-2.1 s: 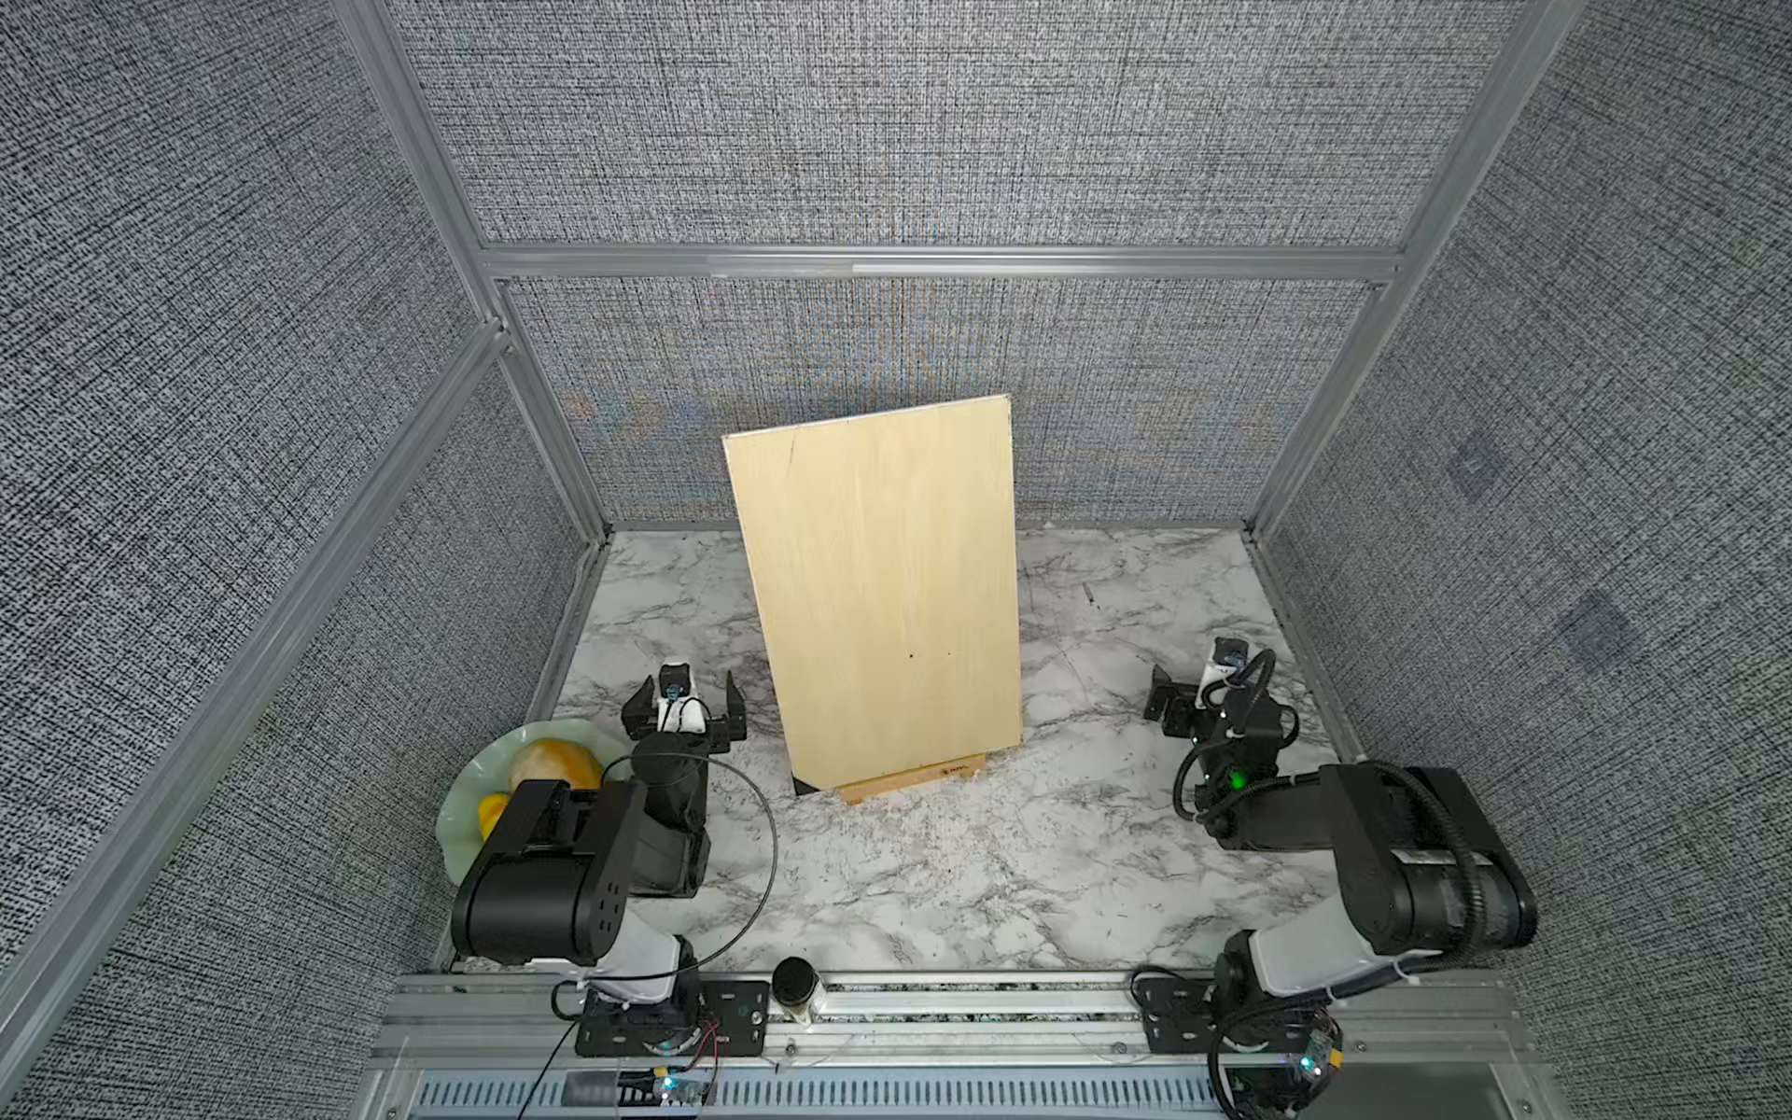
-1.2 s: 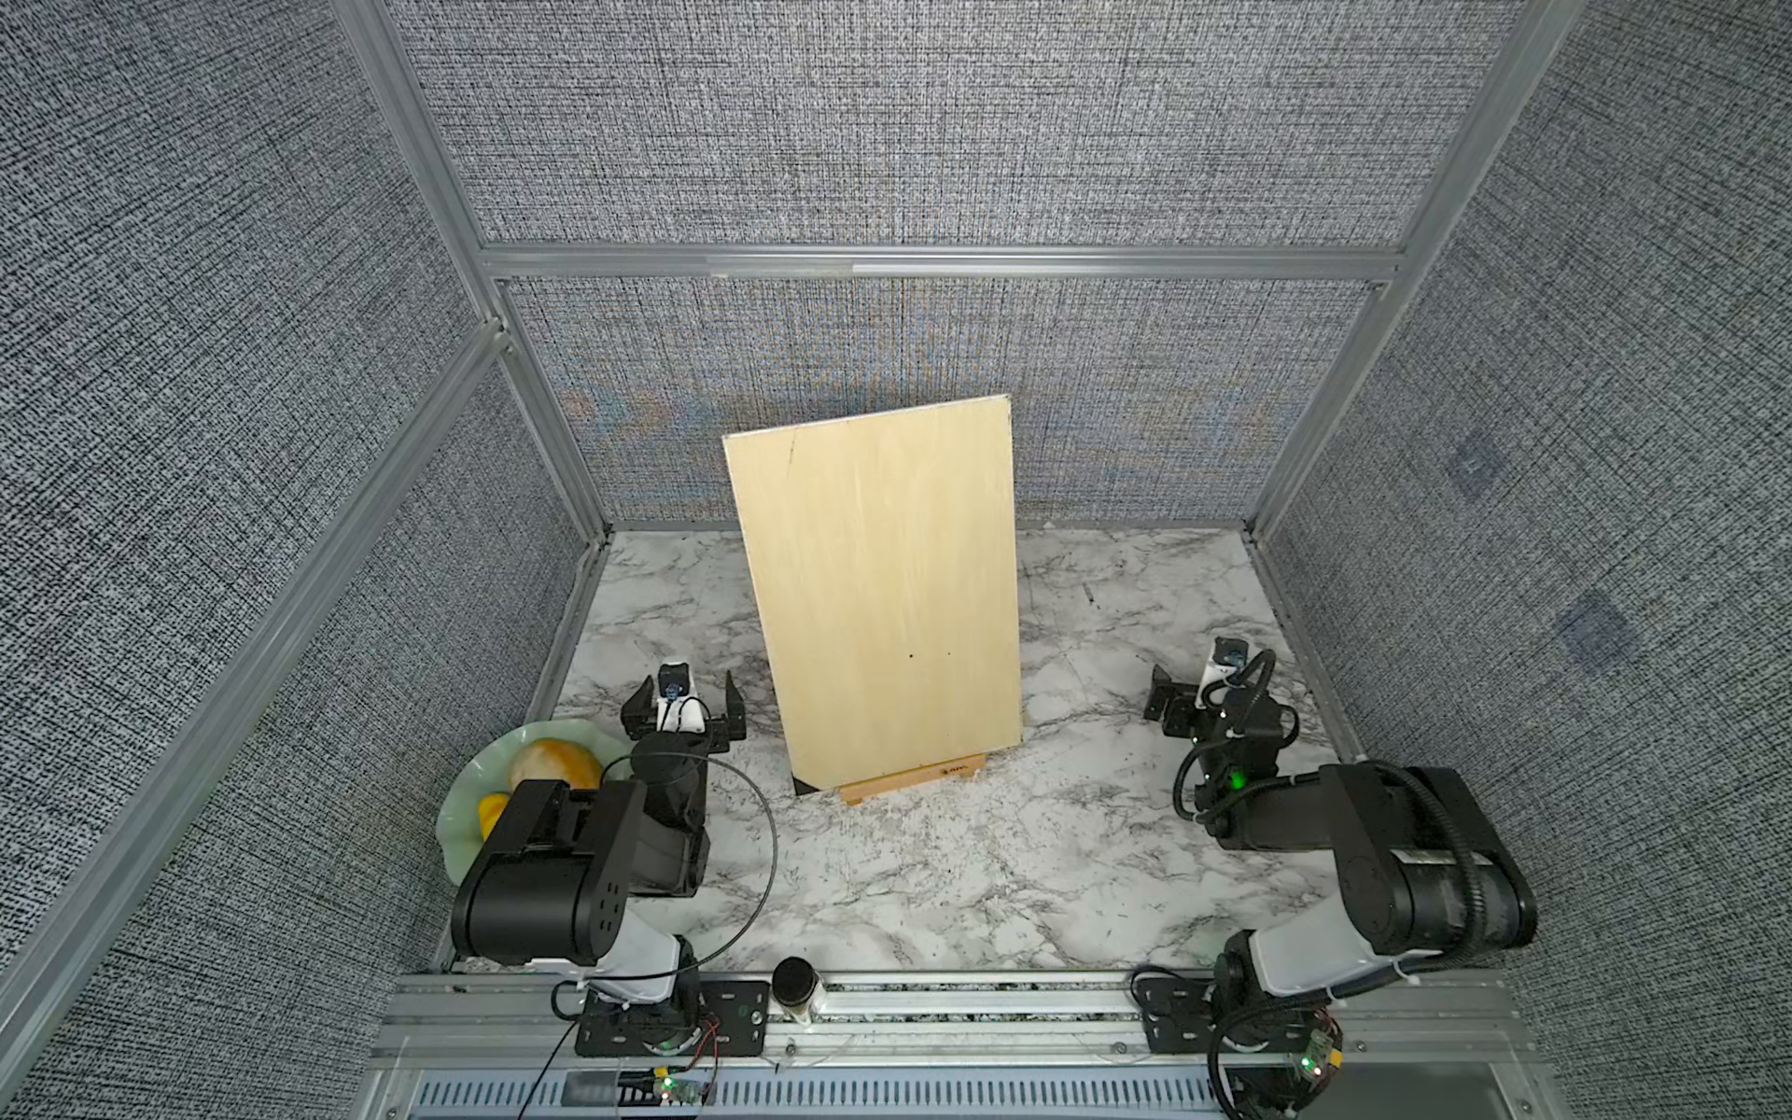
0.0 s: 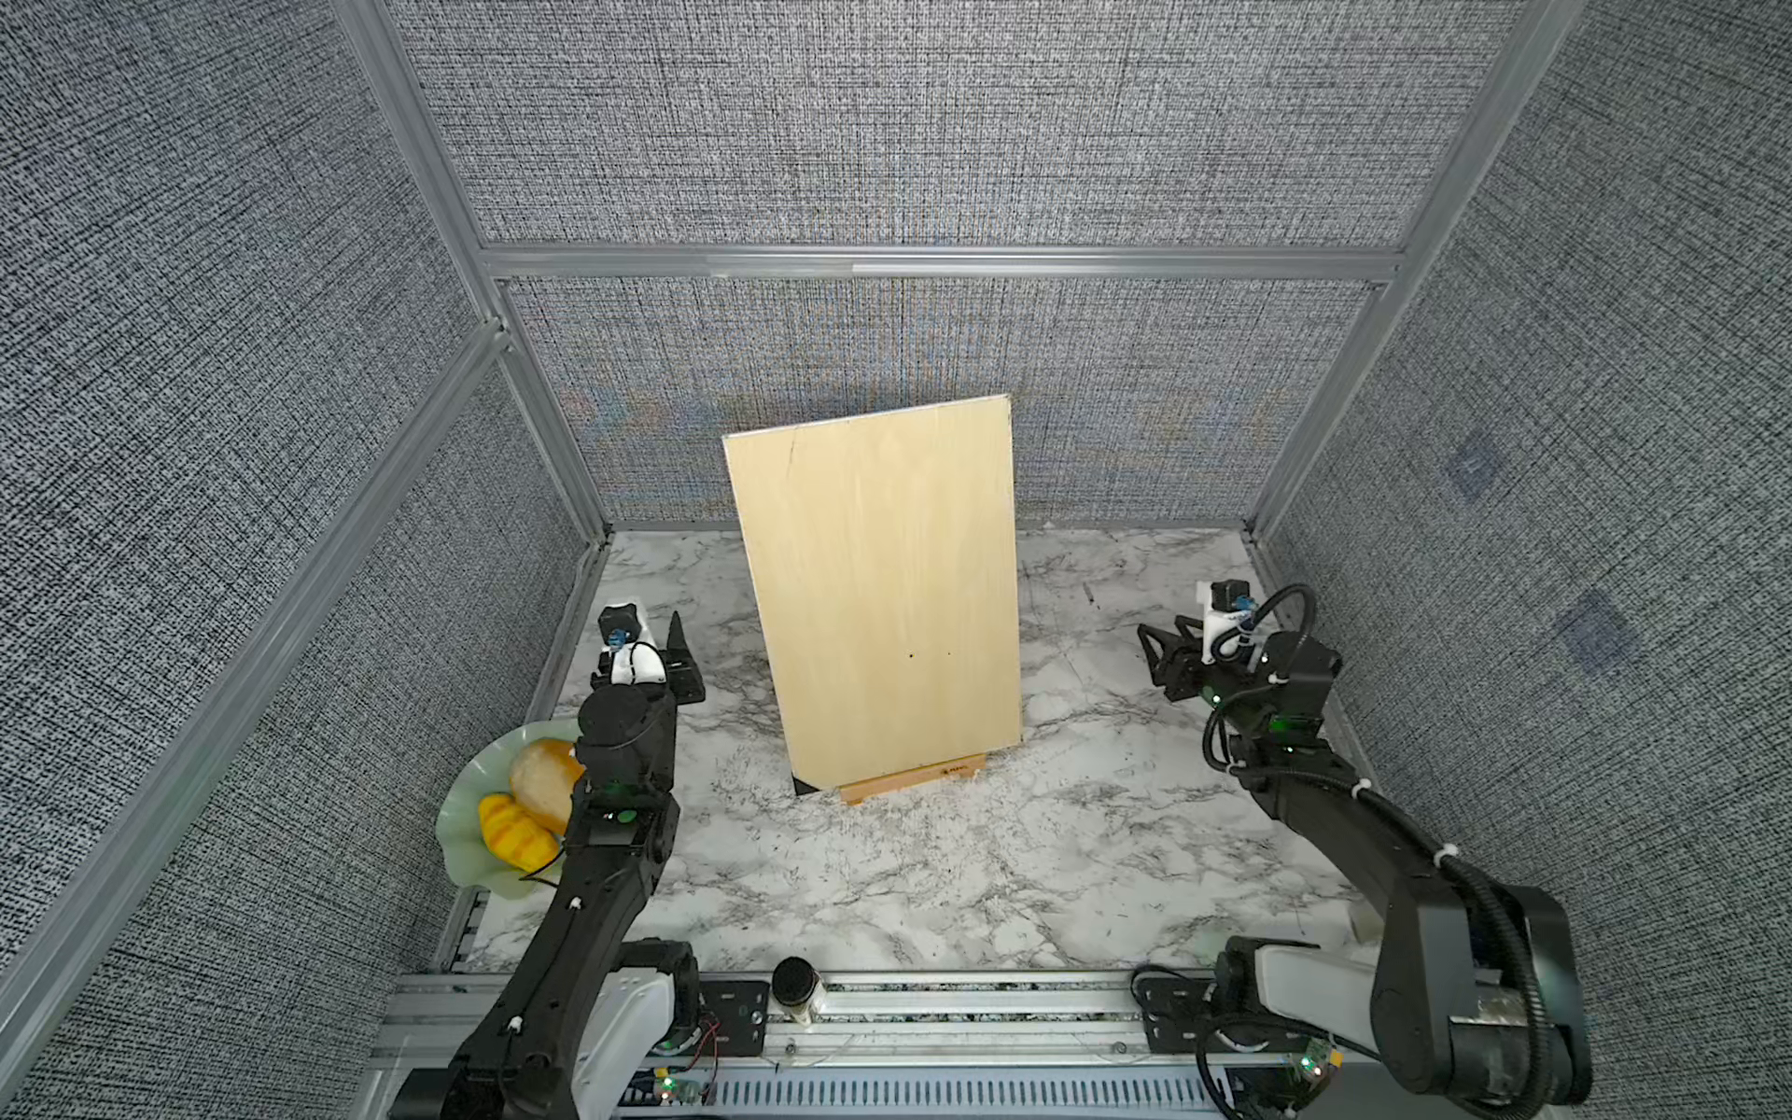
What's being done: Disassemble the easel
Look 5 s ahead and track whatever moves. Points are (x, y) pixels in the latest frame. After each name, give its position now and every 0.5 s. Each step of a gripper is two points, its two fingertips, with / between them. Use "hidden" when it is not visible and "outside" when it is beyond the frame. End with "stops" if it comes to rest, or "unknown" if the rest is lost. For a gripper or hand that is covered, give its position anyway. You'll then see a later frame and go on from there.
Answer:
light plywood board: (885, 588) (885, 588) (885, 588) (885, 588) (885, 588) (885, 588) (885, 585) (888, 579) (902, 577) (913, 577) (925, 577)
robot's left gripper: (637, 620)/(675, 615) (677, 585)/(721, 590) (734, 594)/(769, 607) (738, 603)/(766, 612) (734, 610)/(758, 617) (748, 619)/(771, 626) (759, 619)/(776, 624) (768, 616)/(778, 620) (780, 612)/(788, 615) (790, 609)/(795, 612) (797, 614)/(801, 616)
robot's right gripper: (1141, 626)/(1176, 620) (1069, 620)/(1089, 601) (1047, 608)/(1059, 593) (1037, 599)/(1048, 585) (1028, 600)/(1042, 585) (1012, 595)/(1022, 581) (1002, 602)/(1009, 590) (995, 604)/(1000, 595) (1005, 608)/(1010, 600) (1017, 617)/(1021, 610) (1022, 625)/(1027, 618)

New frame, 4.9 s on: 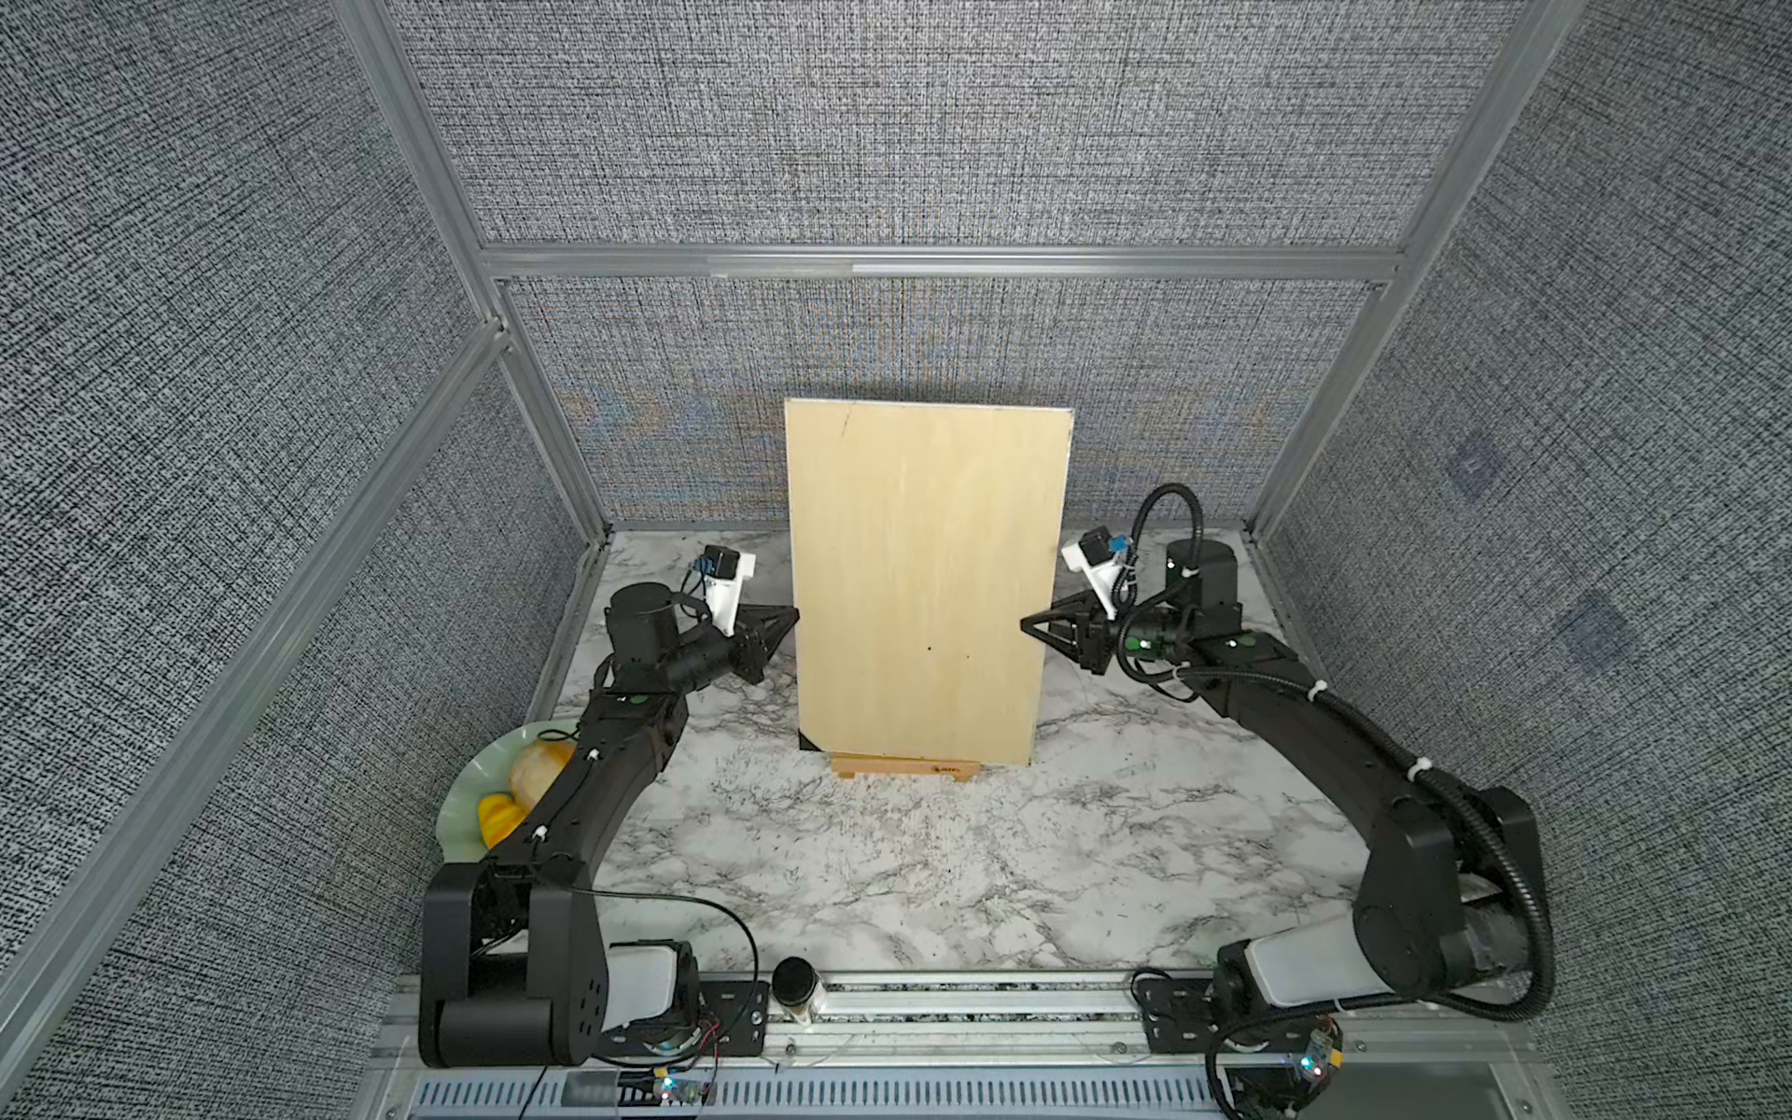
light plywood board: (924, 577) (930, 577) (927, 580) (921, 580) (931, 577) (942, 575) (955, 560) stops
small wooden easel: (910, 697) (910, 697) (910, 697) (907, 697) (911, 693) (915, 690) (931, 677) (943, 675) (963, 678) stops
robot's left gripper: (796, 614)/(800, 616) (801, 618)/(805, 619) (800, 617)/(803, 619) (796, 615)/(800, 617) (798, 616)/(802, 618) (794, 620)/(803, 625) (792, 622)/(801, 627) (792, 623)/(801, 627) (787, 621)/(800, 628) (803, 589)/(819, 598) (826, 574)/(833, 583)
robot's right gripper: (1022, 623)/(1026, 617) (1018, 626)/(1023, 616) (1014, 623)/(1017, 615) (1009, 624)/(1009, 622) (1016, 630)/(1017, 627) (1024, 627)/(1024, 624) (1034, 609)/(1035, 607) (1038, 595)/(1039, 593) stops

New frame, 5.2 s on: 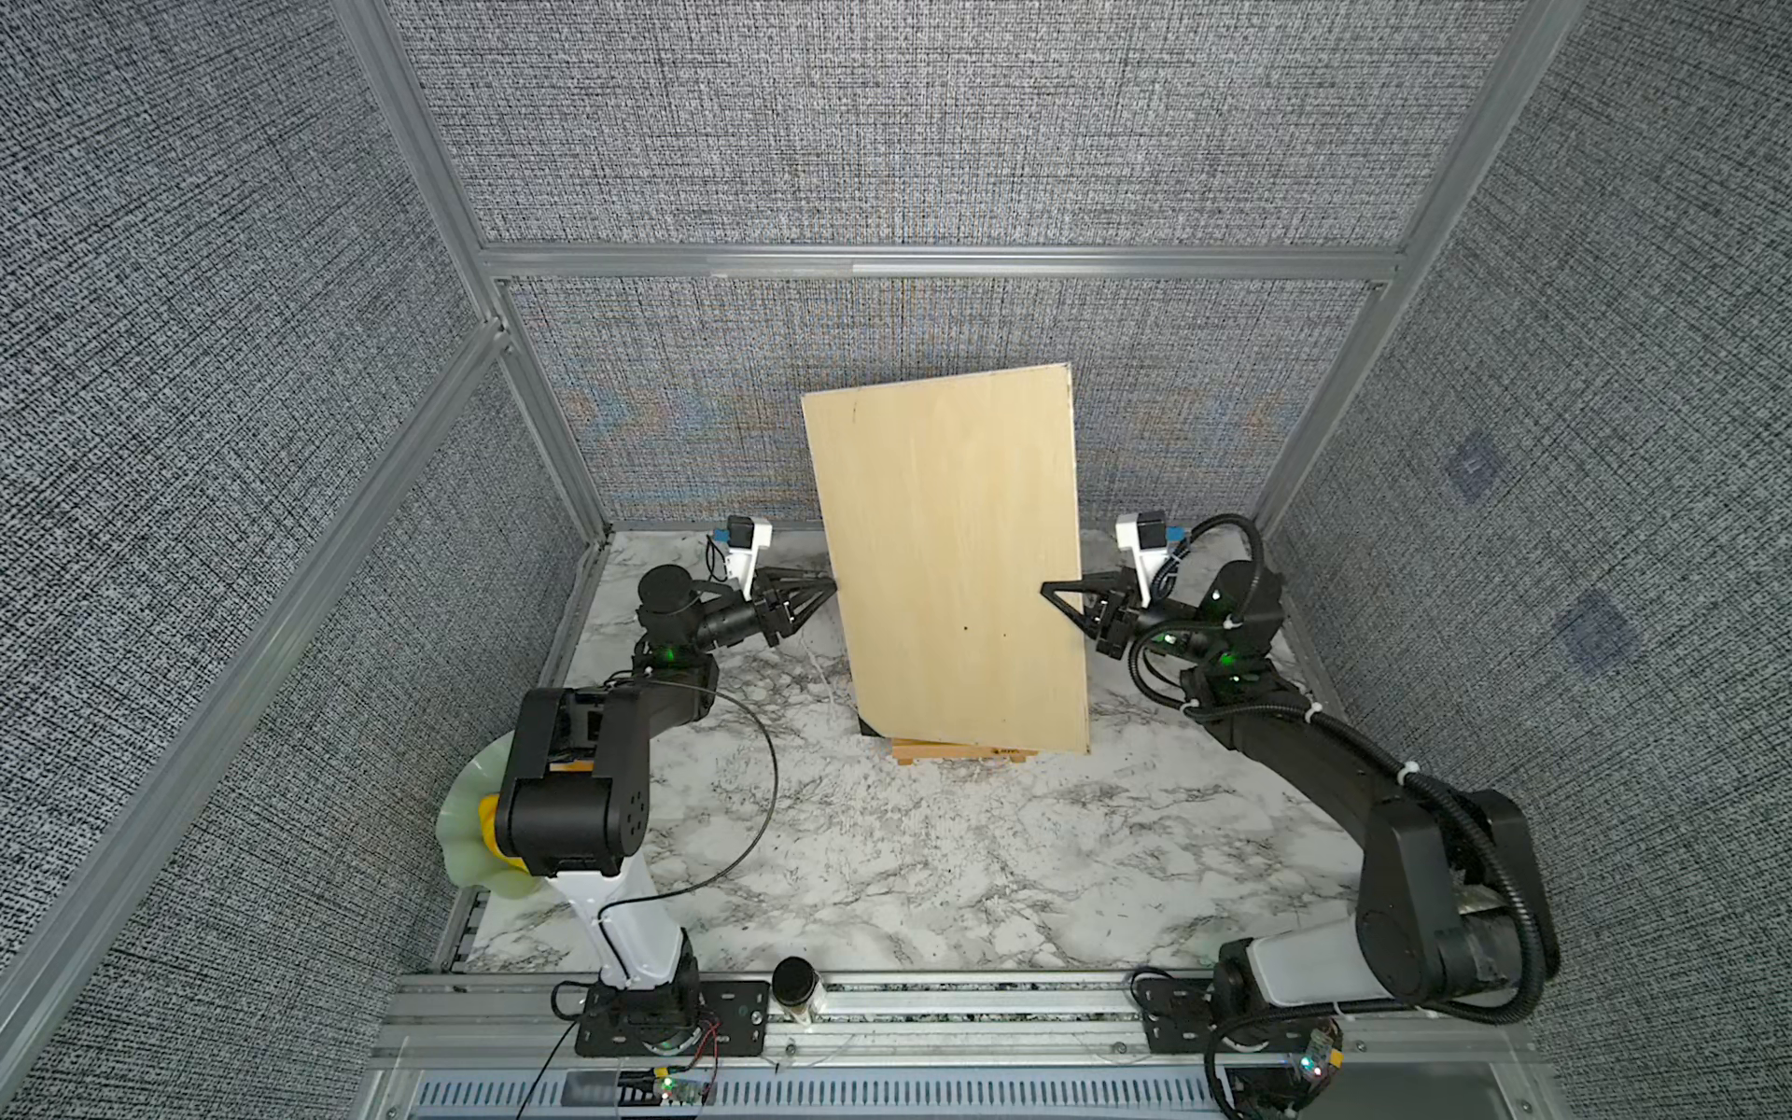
light plywood board: (955, 557) (952, 557) (949, 557) (934, 540) (881, 512) (818, 550) (756, 599) (750, 609) (749, 610) (749, 619) (749, 651)
robot's left gripper: (827, 577)/(834, 585) (830, 573)/(837, 581) (848, 580)/(850, 585) (839, 571)/(842, 576) (789, 541)/(798, 545) (800, 576)/(802, 577) (781, 579)/(782, 580) (745, 573)/(747, 574) stops
robot's right gripper: (1045, 585)/(1046, 582) (1041, 586)/(1042, 583) (1035, 585)/(1036, 582) (1031, 571)/(1032, 568) (984, 553)/(985, 549) (892, 614)/(893, 611) (844, 631)/(846, 627) (831, 637)/(834, 635) (819, 640)/(821, 639) (828, 634)/(831, 633) (831, 662)/(836, 662)

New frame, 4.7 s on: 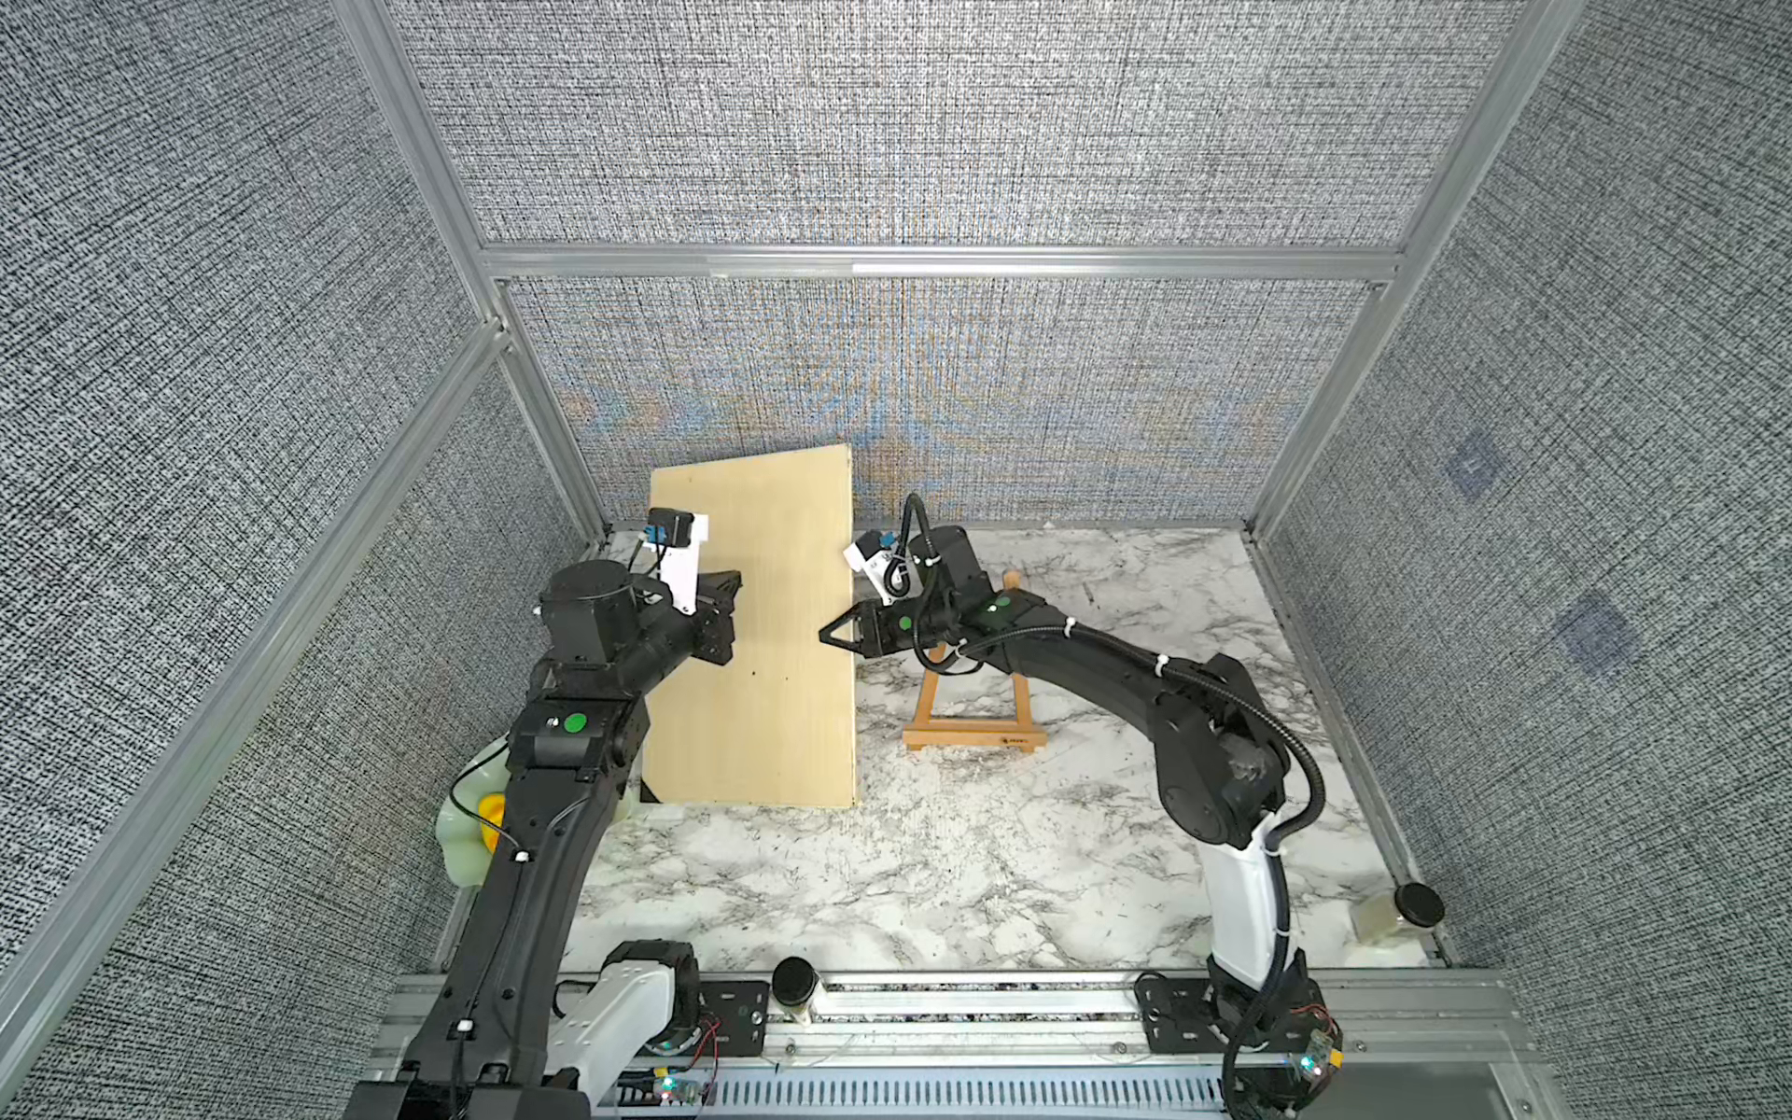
light plywood board: (750, 627) (748, 666) (752, 699) (761, 709) stops
small wooden easel: (974, 666) (974, 666) (977, 662) (985, 655) (1004, 650) (1030, 650) stops
robot's left gripper: (736, 575)/(737, 576) (739, 579)/(740, 579) (743, 582)/(745, 582) (750, 584)/(753, 585) (752, 585)/(755, 586) (757, 595)/(760, 596) (772, 598)/(781, 600) (869, 612)/(876, 615) (942, 620)/(953, 626) (970, 626)/(985, 634) (983, 626)/(998, 636)
robot's right gripper: (827, 640)/(831, 639) (831, 667)/(838, 667) (837, 685)/(845, 686) (838, 686)/(848, 687) (872, 683)/(893, 678) (892, 689)/(913, 682) (917, 642)/(935, 628) (1072, 622)/(1093, 615) (1074, 644)/(1099, 638) (1064, 633)/(1089, 628) (1056, 630)/(1080, 626)

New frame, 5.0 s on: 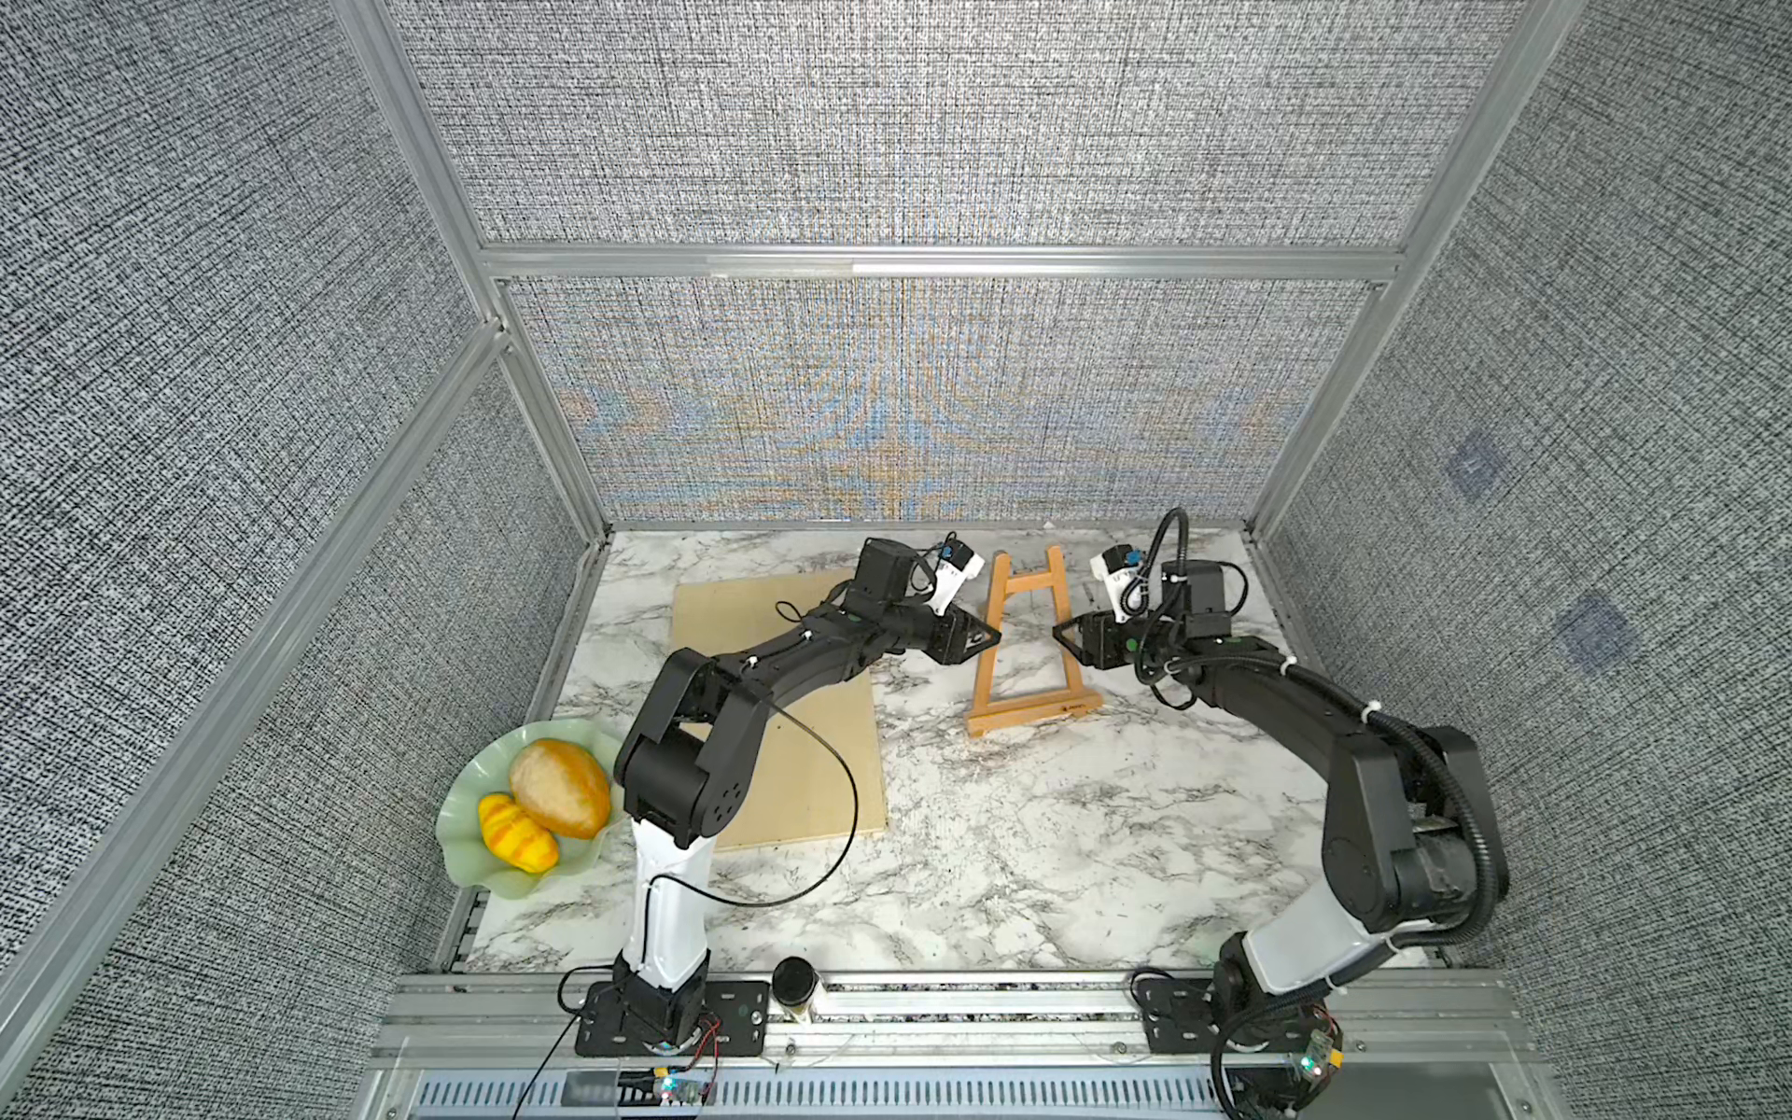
small wooden easel: (1030, 650) (1033, 644) (1039, 644) (1041, 672) (1039, 719) (1029, 700) (1019, 679) (1009, 665) (990, 682) (966, 708) (966, 708)
robot's left gripper: (984, 627)/(999, 636) (1002, 626)/(1007, 629) (1002, 621)/(1007, 626) (1004, 645)/(1008, 650) (998, 694)/(1002, 699) (996, 684)/(1001, 689) (978, 661)/(983, 665) (967, 651)/(974, 654) (936, 659)/(947, 662) (929, 669)/(939, 672) (924, 679)/(933, 681)
robot's right gripper: (1055, 631)/(1079, 627) (1060, 627)/(1065, 626) (1067, 630)/(1073, 628) (1081, 659)/(1088, 657) (1082, 712)/(1090, 710) (1068, 697)/(1075, 695) (1048, 668)/(1056, 665) (1036, 649)/(1043, 647) stops

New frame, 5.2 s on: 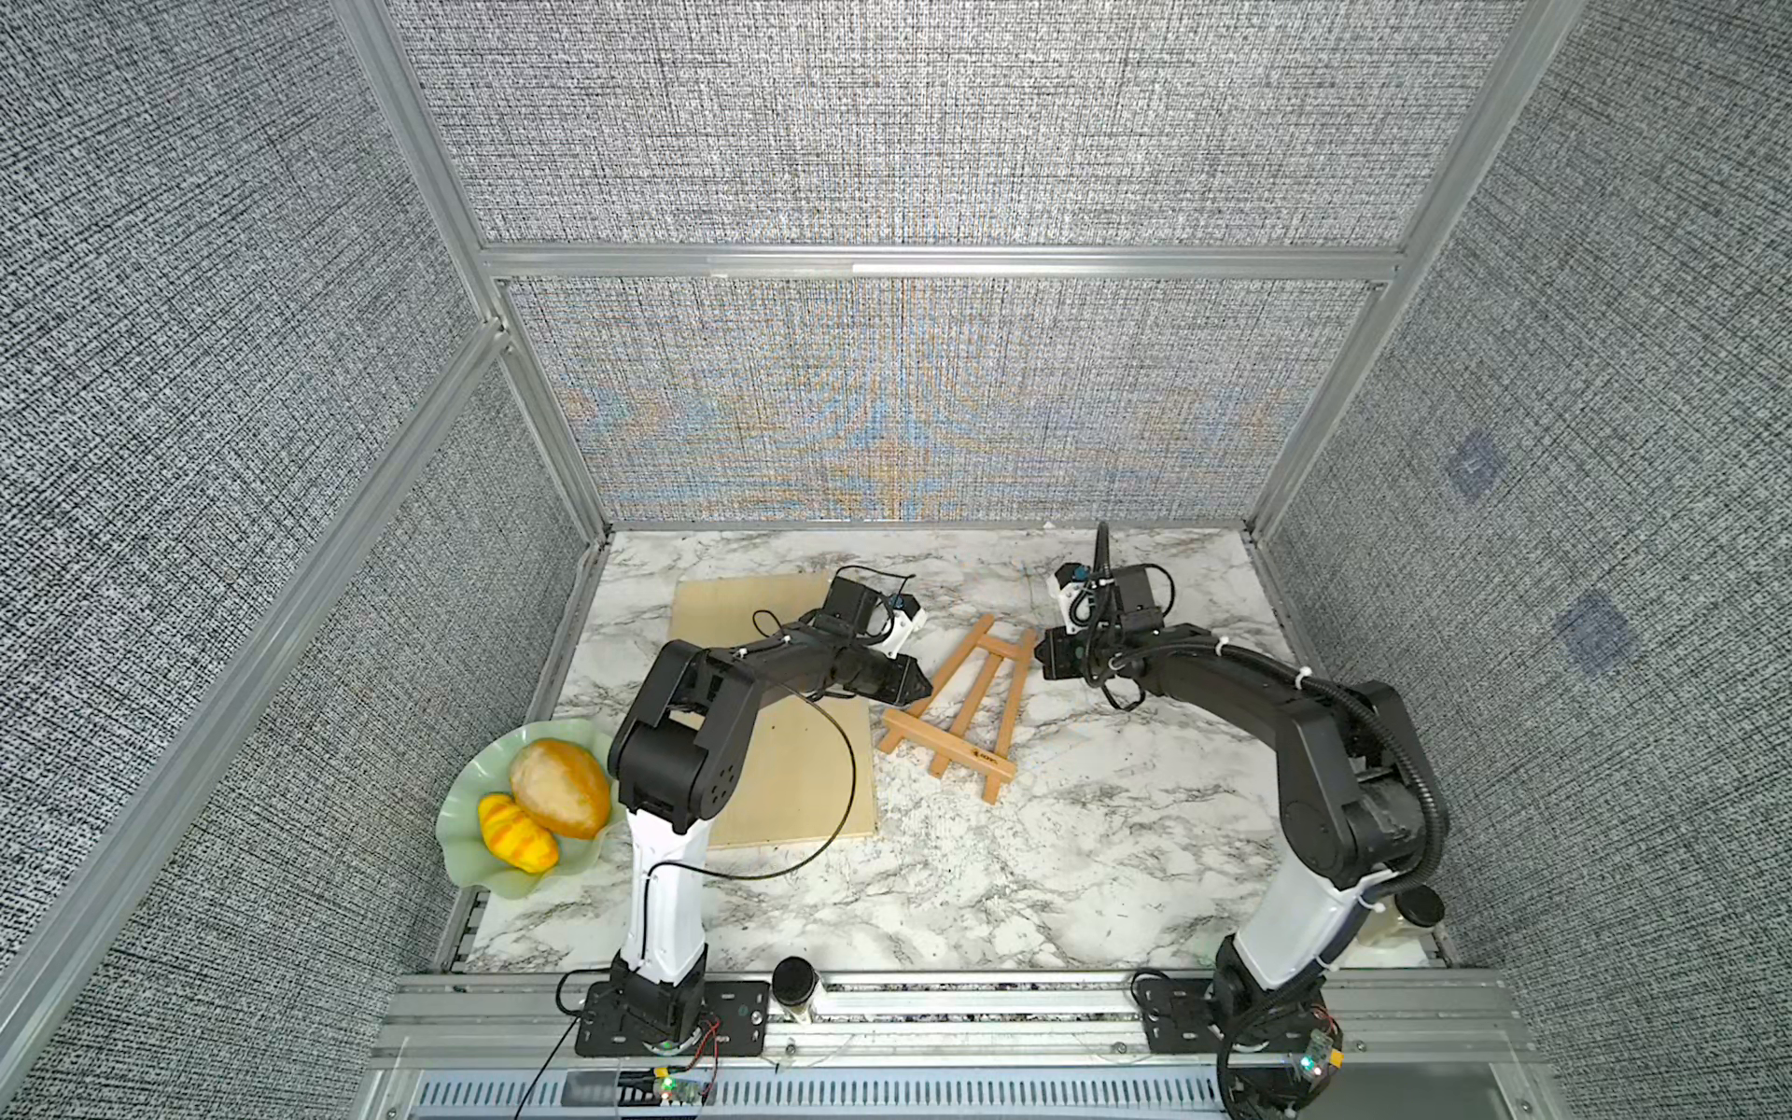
robot's left gripper: (923, 688)/(932, 691) (941, 699)/(949, 701) (914, 639)/(926, 644) (797, 610)/(850, 625) (659, 673)/(735, 666) (638, 706)/(710, 694) (648, 691)/(719, 683) stops
robot's right gripper: (1036, 652)/(1038, 652) (1038, 649)/(1040, 649) (1056, 633)/(1068, 632) (1128, 647)/(1171, 649) (1168, 663)/(1213, 673) (1174, 679)/(1221, 689) (1177, 687)/(1225, 695) (1178, 668)/(1225, 675) (1159, 669)/(1228, 678) stops

